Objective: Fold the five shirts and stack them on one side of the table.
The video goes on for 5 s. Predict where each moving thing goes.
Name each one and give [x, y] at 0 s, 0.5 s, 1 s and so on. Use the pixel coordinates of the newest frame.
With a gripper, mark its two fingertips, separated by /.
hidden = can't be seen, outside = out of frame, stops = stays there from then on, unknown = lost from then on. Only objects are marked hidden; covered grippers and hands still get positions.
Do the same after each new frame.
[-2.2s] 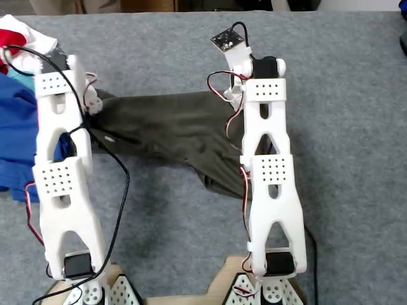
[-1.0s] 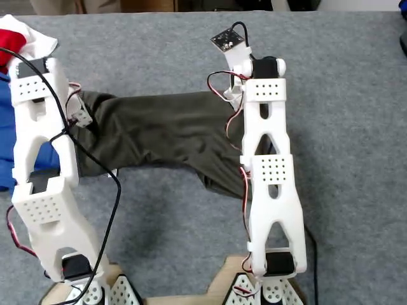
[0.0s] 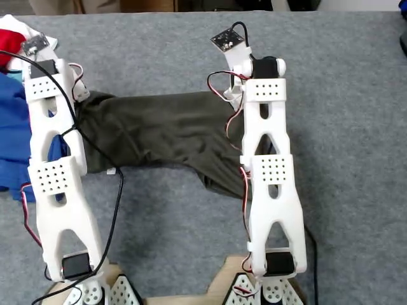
olive green shirt: [174, 137] [174, 137] [174, 137] [174, 137] [174, 137] [174, 135] [175, 133] [176, 130] stops
left gripper: [83, 101]/[74, 106] [92, 97]/[76, 105] [96, 96]/[79, 104] [94, 98]/[82, 104] [91, 101]/[85, 104] [90, 97]/[85, 99] [90, 91]/[85, 93] [90, 82]/[85, 84] [91, 71]/[85, 72] [98, 76]/[82, 78] [98, 92]/[76, 93]
right gripper: [252, 100]/[247, 104] [252, 100]/[247, 104] [252, 100]/[247, 104] [252, 100]/[247, 104] [252, 100]/[247, 104] [252, 100]/[247, 104] [252, 100]/[247, 104] [252, 100]/[247, 104] [252, 100]/[247, 104] [264, 89]/[253, 97] [273, 94]/[257, 106]

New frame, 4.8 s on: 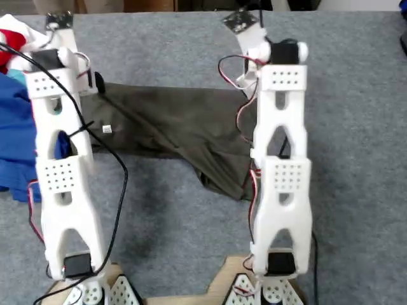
left gripper: [102, 80]/[79, 81] [95, 117]/[71, 118] [95, 184]/[69, 179] [79, 193]/[56, 187] stops
right gripper: [272, 83]/[256, 93] [272, 113]/[257, 129] [261, 155]/[248, 172] [247, 139]/[231, 152] [272, 121]/[252, 130] [272, 112]/[255, 119] [262, 121]/[252, 126] [261, 117]/[256, 120] [267, 109]/[262, 112] [273, 101]/[268, 104] [253, 122]/[245, 132]

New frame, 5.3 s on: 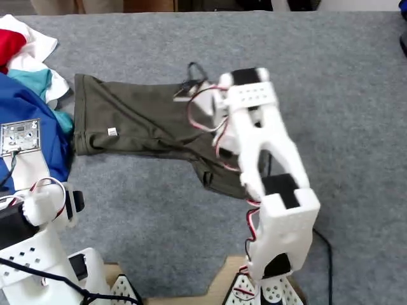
right gripper: [240, 135]/[231, 149] [225, 135]/[217, 147] [216, 136]/[212, 141] [225, 130]/[221, 135] [218, 150]/[214, 155] [214, 166]/[210, 177] [241, 133]/[233, 149] [237, 144]/[231, 157] [234, 150]/[230, 158] [228, 156]/[226, 162] [224, 156]/[221, 165]

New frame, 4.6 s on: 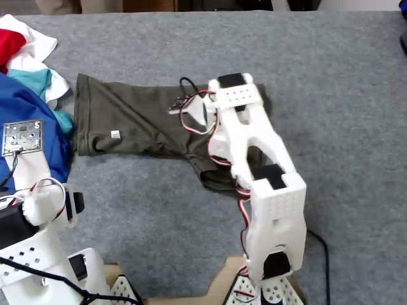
right gripper: [227, 158]/[225, 163] [224, 156]/[221, 165] [227, 149]/[223, 158] [222, 151]/[218, 158] [217, 153]/[214, 159] [209, 164]/[206, 169] [211, 171]/[209, 179] [227, 170]/[223, 185] [228, 181]/[225, 192] [230, 192]/[227, 199] [233, 188]/[231, 194]

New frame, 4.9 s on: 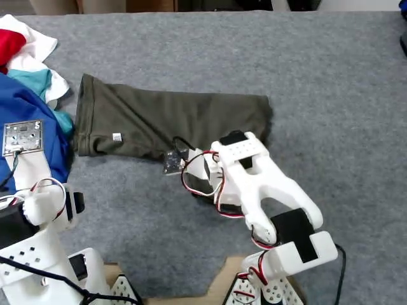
olive green shirt: [179, 135] [180, 135] [179, 130] [179, 129] [178, 128] [178, 128] [178, 128] [178, 128] [178, 128] [178, 127] [177, 125]
left gripper: [81, 196]/[57, 189] [81, 196]/[57, 189] [81, 196]/[57, 189] [81, 196]/[57, 189] [81, 196]/[57, 189] [85, 196]/[61, 189] [89, 197]/[65, 189] stops
right gripper: [231, 196]/[229, 201] [240, 159]/[238, 165] [242, 130]/[239, 136] [243, 120]/[240, 126] [249, 102]/[245, 116] [264, 126]/[256, 142] [257, 123]/[242, 135] [255, 126]/[242, 135] [257, 133]/[245, 139] [256, 124]/[250, 128] [252, 110]/[247, 114]

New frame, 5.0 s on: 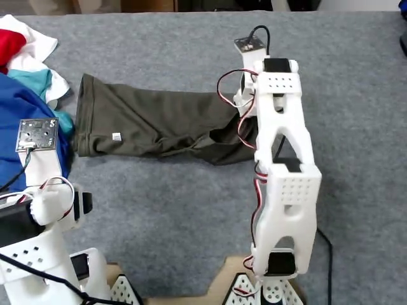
right gripper: [252, 110]/[247, 114] [256, 102]/[251, 106] [252, 99]/[246, 106] [237, 104]/[229, 118] [250, 98]/[239, 112] [257, 115]/[245, 128] [235, 141]/[221, 155] [220, 139]/[204, 152] [226, 141]/[211, 153] [224, 143]/[211, 155] [219, 150]/[212, 158]

